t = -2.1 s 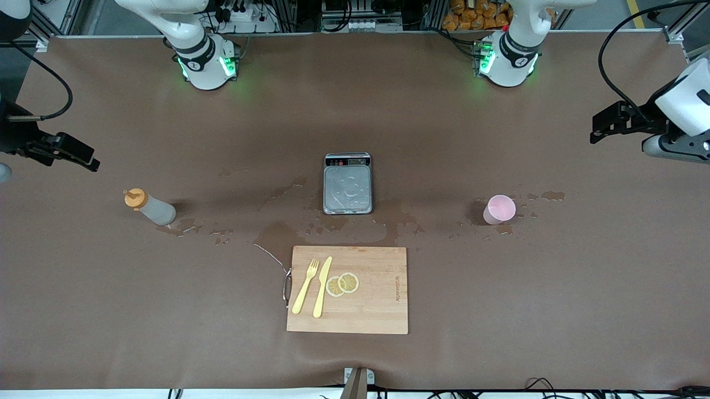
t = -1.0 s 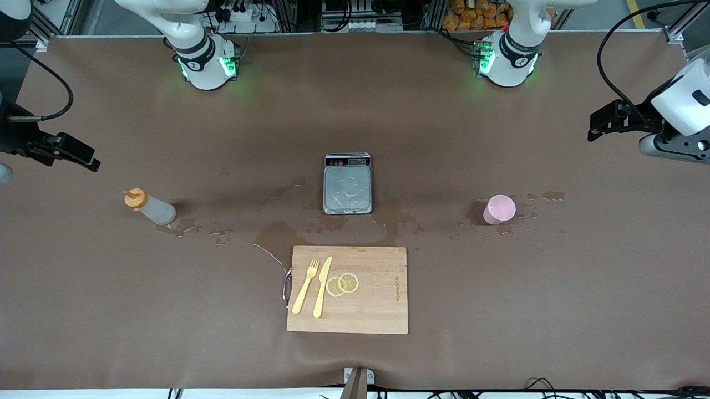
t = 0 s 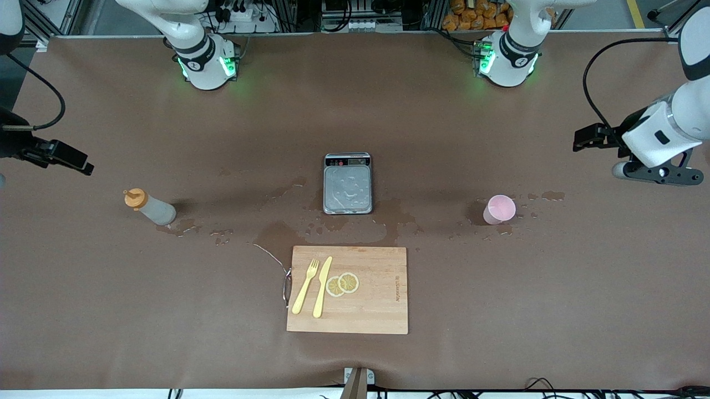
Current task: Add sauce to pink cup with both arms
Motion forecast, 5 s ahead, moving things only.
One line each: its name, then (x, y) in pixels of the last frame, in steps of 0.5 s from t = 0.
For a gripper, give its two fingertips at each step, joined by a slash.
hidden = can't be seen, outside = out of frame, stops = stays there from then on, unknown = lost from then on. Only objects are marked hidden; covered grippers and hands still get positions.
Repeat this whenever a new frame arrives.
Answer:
pink cup: (499, 209) (499, 209) (499, 209) (499, 209) (499, 209) (499, 209) (498, 209) (497, 209) (494, 208) (498, 208) (463, 201)
robot's left gripper: (577, 148)/(619, 153) (560, 166)/(598, 168) (537, 179)/(572, 180) (529, 185)/(562, 186) (520, 193)/(551, 193) (509, 205)/(538, 204) (504, 211)/(532, 209) (496, 208)/(516, 208) (505, 208)/(506, 208) (510, 210)/(511, 210) (475, 199)/(476, 199)
robot's right gripper: (49, 164)/(90, 171) (33, 161)/(69, 172) (14, 160)/(42, 177) (8, 154)/(27, 176) (14, 154)/(24, 183) (41, 159)/(43, 190) (73, 164)/(71, 195) (96, 176)/(92, 205) (109, 187)/(105, 216) (117, 189)/(113, 217) (127, 191)/(123, 219)

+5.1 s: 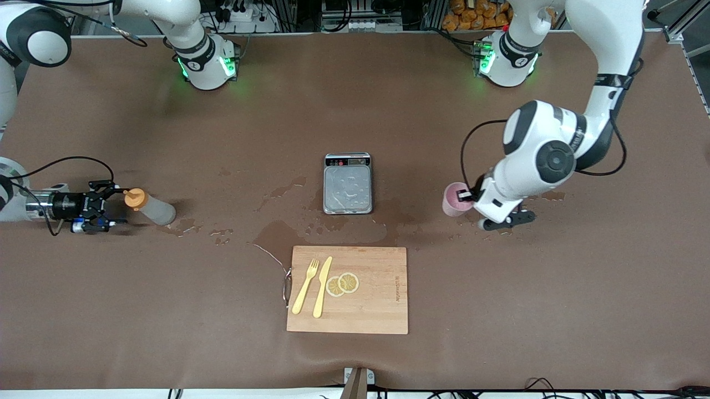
pink cup: (457, 199) (398, 186) (357, 179) (348, 181) (346, 181) stops
sauce bottle with orange cap: (152, 207) (152, 207) (152, 207) (153, 209) (154, 214) (155, 220) (156, 227) (159, 228) (168, 227) (182, 225) (209, 218)
robot's left gripper: (467, 197)/(468, 197) (408, 182)/(409, 182) (367, 173)/(368, 172) (359, 177)/(360, 176) (353, 175)/(354, 175) (347, 180)/(361, 172) (341, 182)/(367, 168) (342, 186)/(368, 172) (352, 182)/(379, 167) (377, 171)/(408, 158) (417, 159)/(453, 151)
robot's right gripper: (129, 192)/(126, 220) (143, 196)/(140, 223) (154, 196)/(152, 224) (159, 201)/(157, 219) (159, 204)/(158, 221) (160, 213)/(159, 230) (160, 218)/(160, 237) (164, 218)/(165, 237) (167, 217)/(168, 236) (186, 212)/(186, 232) (208, 202)/(207, 222)

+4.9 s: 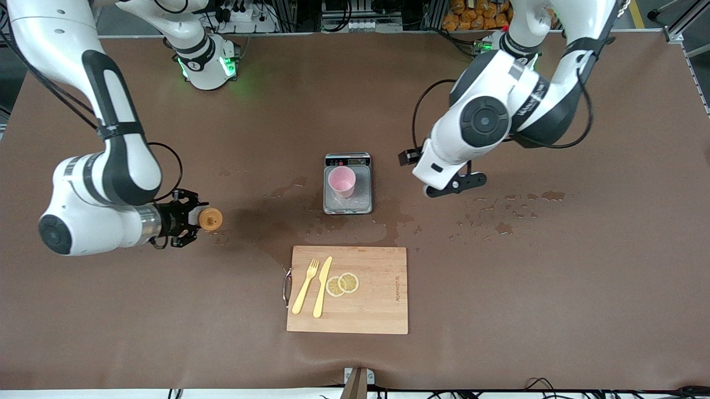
sauce bottle with orange cap: (206, 219) (228, 212) (251, 202) hidden hidden (265, 157) (269, 156) (273, 157) (276, 157) hidden hidden
robot's left gripper: (411, 160)/(446, 151) (470, 160)/(507, 160) (498, 162)/(535, 163) (514, 147)/(552, 147) (530, 142)/(570, 141) (553, 144)/(596, 145) (565, 135)/(611, 143) (570, 133)/(616, 144) stops
robot's right gripper: (206, 204)/(205, 223) (221, 199)/(220, 214) (240, 190)/(237, 204) (256, 168)/(253, 182) (261, 147)/(258, 162) (258, 148)/(254, 162) (257, 143)/(254, 156) (262, 145)/(258, 158) (262, 147)/(259, 160) (259, 155)/(256, 168) (245, 168)/(242, 182)

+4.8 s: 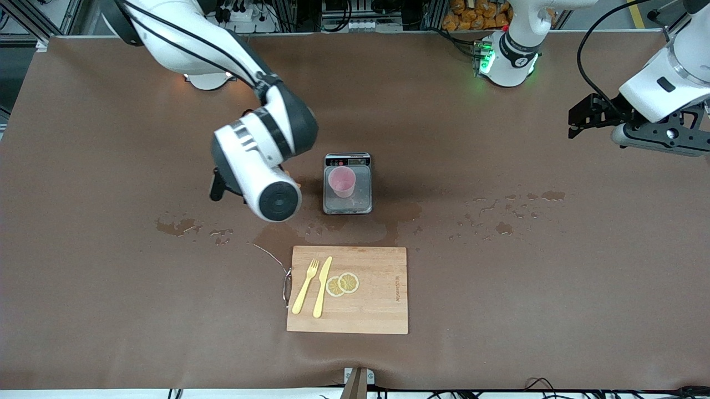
sauce bottle with orange cap: hidden hidden (152, 190) (112, 186) (101, 191) (112, 199) (126, 207) (140, 215) stops
robot's left gripper: (572, 135)/(619, 143) (574, 134)/(622, 142) (599, 133)/(647, 142) (596, 133)/(645, 141) (595, 133)/(644, 141) (597, 134)/(646, 142) (593, 136)/(641, 145) stops
robot's right gripper: (253, 163)/(249, 176) (219, 172)/(217, 187) (160, 178)/(161, 194) (120, 178)/(123, 194) (109, 183)/(112, 197) (124, 198)/(125, 211) (137, 205)/(138, 217) (146, 207)/(147, 221) (142, 202)/(145, 230) (128, 198)/(132, 227) (101, 189)/(109, 219)

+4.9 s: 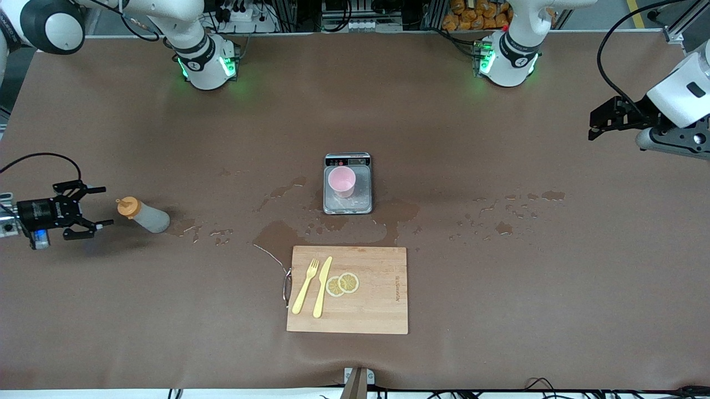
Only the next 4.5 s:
robot's right gripper: (106, 190)/(113, 220) (87, 181)/(97, 212) (78, 175)/(98, 205) (87, 175)/(116, 200) (29, 149)/(64, 164) (18, 144)/(55, 153) (20, 148)/(61, 156) (23, 148)/(64, 157) (27, 150)/(68, 158) (28, 153)/(69, 161)

